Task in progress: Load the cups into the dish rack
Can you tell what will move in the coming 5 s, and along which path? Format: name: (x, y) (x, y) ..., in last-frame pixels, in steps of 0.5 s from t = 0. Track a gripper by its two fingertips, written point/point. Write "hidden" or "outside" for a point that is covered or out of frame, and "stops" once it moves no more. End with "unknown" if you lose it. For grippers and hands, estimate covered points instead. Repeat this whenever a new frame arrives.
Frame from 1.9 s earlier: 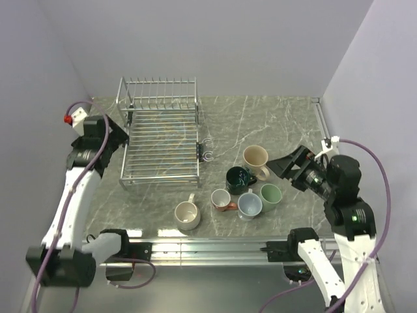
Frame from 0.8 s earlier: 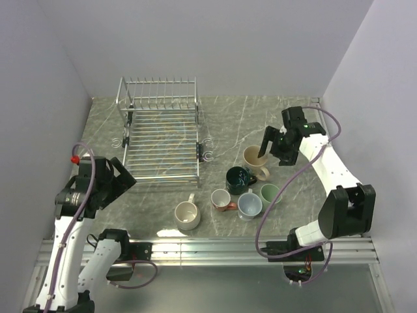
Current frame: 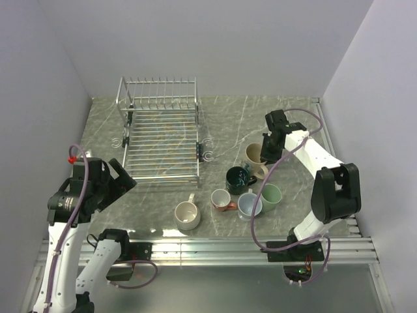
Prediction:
tall cream patterned mug: (255, 160) (260, 120) (223, 124) (197, 128) (191, 133) (185, 135) (179, 139) (175, 138) (174, 138) (175, 140) (159, 140)
robot's left gripper: (114, 198)/(135, 182) (134, 163)/(149, 151) (159, 139)/(158, 133) (169, 140)/(166, 135) (166, 137)/(160, 135) (162, 140)/(161, 136) (166, 137)/(168, 131) (166, 138)/(169, 132) (165, 140)/(168, 134) (165, 142)/(172, 134) (143, 141)/(160, 131)
robot's right gripper: (263, 163)/(265, 164) (268, 124)/(270, 124) (222, 133)/(222, 135) (199, 134)/(199, 136) (191, 138)/(191, 140) (189, 141)/(188, 143) (180, 148)/(180, 150) (176, 144)/(176, 146) (175, 143)/(175, 144) (183, 137)/(184, 148) (228, 155)/(233, 162)

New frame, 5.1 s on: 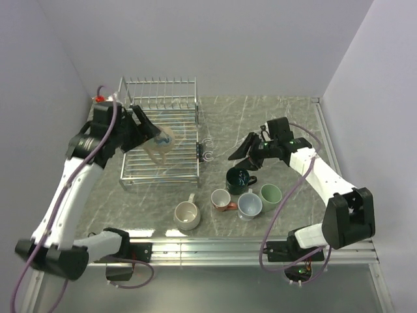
tall cream patterned mug: (157, 140) (148, 138) (146, 133) (145, 133) (145, 134) (145, 136) (144, 134) hidden hidden hidden (140, 124)
robot's left gripper: (140, 141)/(158, 131) (137, 137)/(156, 131) (134, 131)/(153, 124) (131, 130)/(152, 122) (124, 124)/(143, 115) (138, 157)/(156, 149) (129, 150)/(147, 142) (144, 142)/(149, 141) (143, 136)/(147, 135) (134, 141)/(150, 135) (121, 135)/(141, 125)
robot's right gripper: (229, 159)/(235, 166) (234, 171)/(241, 177) (237, 175)/(244, 181) (237, 176)/(245, 182) (238, 169)/(246, 174) (196, 153)/(205, 155) (177, 158)/(186, 160) (175, 174)/(184, 175) (175, 173)/(184, 174) (176, 174)/(186, 175) (176, 173)/(190, 174)

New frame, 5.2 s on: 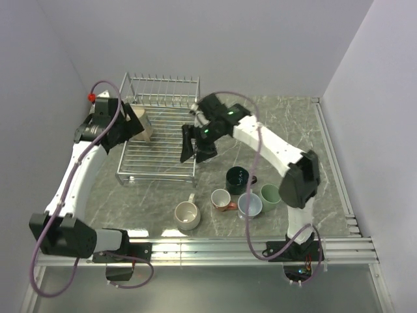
dark green mug: (238, 180) (238, 180) (238, 180) (238, 179) (236, 176) (221, 141) (200, 113) (195, 119) (193, 123) (190, 126) (185, 131)
robot's left gripper: (120, 140)/(140, 129) (142, 157)/(162, 148) (148, 160)/(169, 152) (149, 162)/(170, 154) (149, 163)/(170, 155) (177, 142)/(192, 135) (187, 132)/(196, 129) (182, 124)/(189, 125) (183, 124)/(189, 123) (185, 126)/(192, 123) (173, 132)/(183, 126)
robot's right gripper: (182, 161)/(197, 162) (224, 152)/(240, 154) (237, 164)/(253, 165) (241, 176)/(253, 177) (243, 179)/(245, 179) (226, 143)/(228, 143) (197, 119)/(197, 120) (189, 132)/(189, 134) (188, 136)/(188, 137) (184, 129)/(184, 147) (189, 138)/(192, 158)

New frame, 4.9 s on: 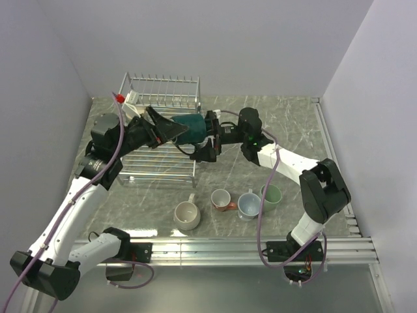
dark green mug: (188, 130) (169, 136) (146, 154) (136, 154) (134, 148) (132, 144) stops
round speckled white mug: (187, 215) (187, 215) (187, 215) (187, 215) (187, 215) (187, 215) (187, 215) (187, 215) (187, 215) (186, 215) (181, 197)
robot's left gripper: (176, 132)/(186, 126) (155, 138)/(171, 131) (132, 155)/(153, 147) (123, 154)/(143, 147) (121, 147)/(140, 139) (118, 144)/(137, 135) (107, 134)/(128, 122) (103, 145)/(125, 132) (105, 162)/(127, 148) (106, 168)/(127, 152) (114, 164)/(135, 149)
robot's right gripper: (188, 137)/(190, 157) (198, 148)/(206, 165) (204, 153)/(213, 169) (208, 154)/(216, 170) (210, 156)/(219, 171) (210, 156)/(219, 171) (210, 161)/(224, 173) (196, 182)/(213, 185) (190, 208)/(206, 204) (195, 212)/(197, 211) (198, 213)/(198, 213)

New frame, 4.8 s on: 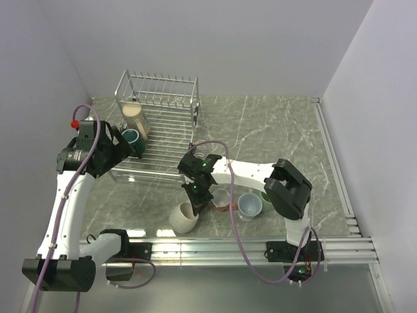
round speckled white mug: (184, 217) (176, 158) (174, 118) (176, 124) (179, 120) (172, 130) (170, 132) (165, 126) (164, 130) (165, 137) (165, 148)
robot's left gripper: (109, 167)/(131, 152) (143, 143)/(155, 134) (159, 128)/(159, 121) (156, 125)/(158, 116) (148, 125)/(153, 109) (164, 117)/(168, 98) (166, 122)/(171, 105) (168, 127)/(171, 107) (169, 118)/(169, 112) (166, 116)/(166, 112) (164, 138)/(165, 134)
robot's right gripper: (196, 214)/(196, 214) (188, 163)/(188, 163) (177, 130)/(177, 130) (178, 136)/(178, 136) (178, 131)/(178, 131) (169, 145)/(169, 145) (170, 143)/(170, 143) (168, 134)/(168, 134) (167, 134)/(167, 134) (165, 133)/(165, 133) (167, 146)/(172, 154)

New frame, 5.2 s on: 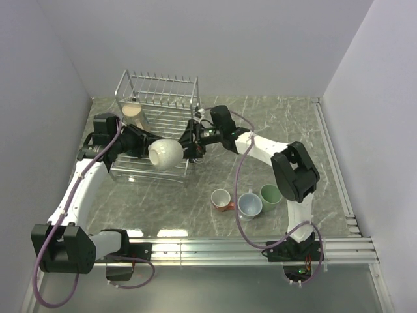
round speckled white mug: (166, 154) (164, 150) (169, 152) (175, 156) stops
small coral mug: (222, 200) (222, 200) (222, 200) (222, 200) (222, 200) (222, 200) (222, 200) (222, 200) (220, 196) (209, 167) (201, 149)
robot's left gripper: (163, 143)/(164, 139) (158, 143)/(159, 139) (170, 144)/(172, 141) (163, 150)/(166, 147) (164, 156)/(170, 148) (162, 160)/(173, 144) (155, 150)/(167, 133) (136, 146)/(148, 127) (125, 150)/(136, 131) (124, 151)/(136, 132) (160, 134)/(167, 121)
robot's right gripper: (173, 149)/(180, 157) (207, 155)/(215, 164) (212, 159)/(220, 167) (214, 165)/(222, 172) (215, 166)/(222, 173) (215, 166)/(222, 173) (216, 166)/(223, 173) (220, 173)/(230, 175) (220, 194)/(228, 194) (227, 196)/(227, 196) (198, 132)/(198, 133)

